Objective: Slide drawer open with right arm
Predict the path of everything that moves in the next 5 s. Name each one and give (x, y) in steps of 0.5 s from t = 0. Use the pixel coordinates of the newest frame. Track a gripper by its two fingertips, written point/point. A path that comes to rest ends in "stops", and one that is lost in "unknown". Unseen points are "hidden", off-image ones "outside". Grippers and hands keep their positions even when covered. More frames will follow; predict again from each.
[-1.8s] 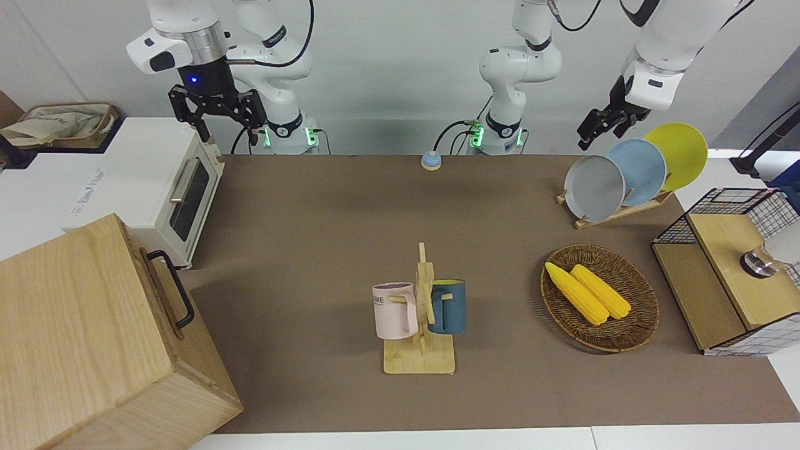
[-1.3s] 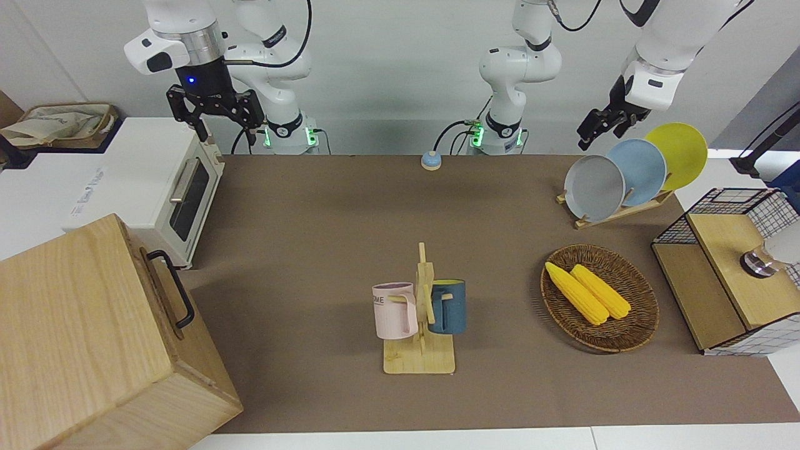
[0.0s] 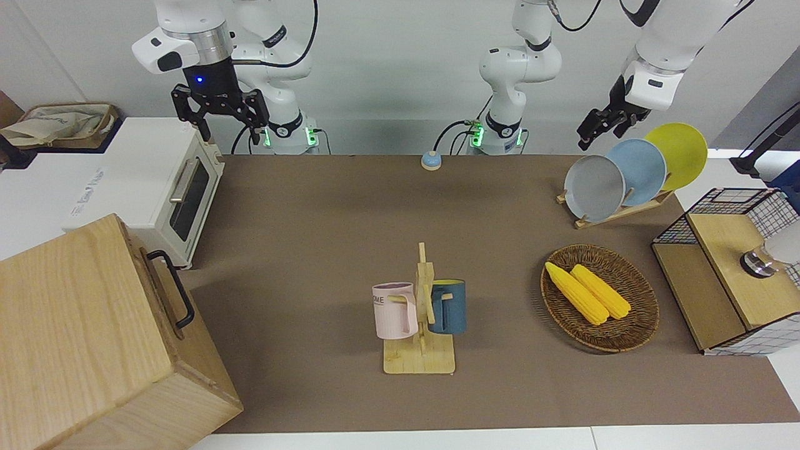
left gripper: (208, 140)/(258, 144) (214, 144)/(264, 148) (219, 165)/(266, 177) (212, 178)/(254, 194) (219, 194)/(250, 211) (215, 208)/(240, 226) (201, 219)/(225, 239) (175, 239)/(197, 265) (158, 249)/(183, 270) (148, 257)/(172, 272) (149, 260)/(163, 272)

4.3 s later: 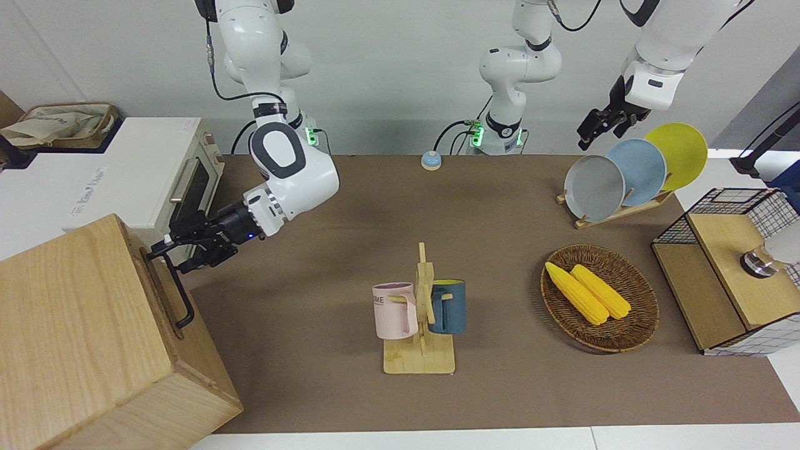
wooden drawer with black handle: (102, 337) (102, 337) (102, 337) (112, 333) (140, 318) (179, 297) (207, 283) (218, 277) (228, 271) stops
small green box: hidden hidden hidden hidden (156, 292) (198, 271) (229, 256) (242, 249) (254, 243) stops
left gripper: (148, 256)/(175, 273) (149, 259)/(166, 272) (150, 261)/(158, 271) (159, 256)/(167, 268) (189, 241)/(196, 252) (231, 221)/(238, 233) (261, 206)/(269, 219) (274, 200)/(281, 212) (286, 194)/(295, 206) (294, 189)/(311, 204) (302, 180)/(324, 202)

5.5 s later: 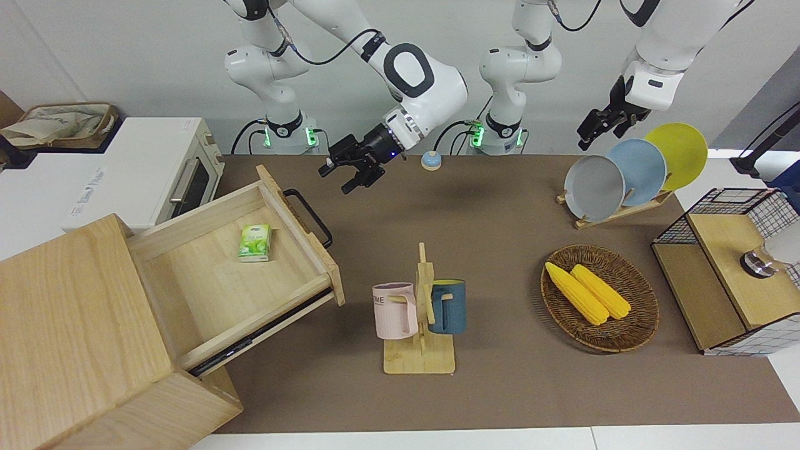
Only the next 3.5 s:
left gripper: (320, 174)/(344, 193) (322, 172)/(346, 190) (314, 156)/(347, 171) (277, 148)/(318, 158) (224, 148)/(270, 154) (209, 148)/(254, 155) (205, 151)/(251, 158) (204, 155)/(250, 161)

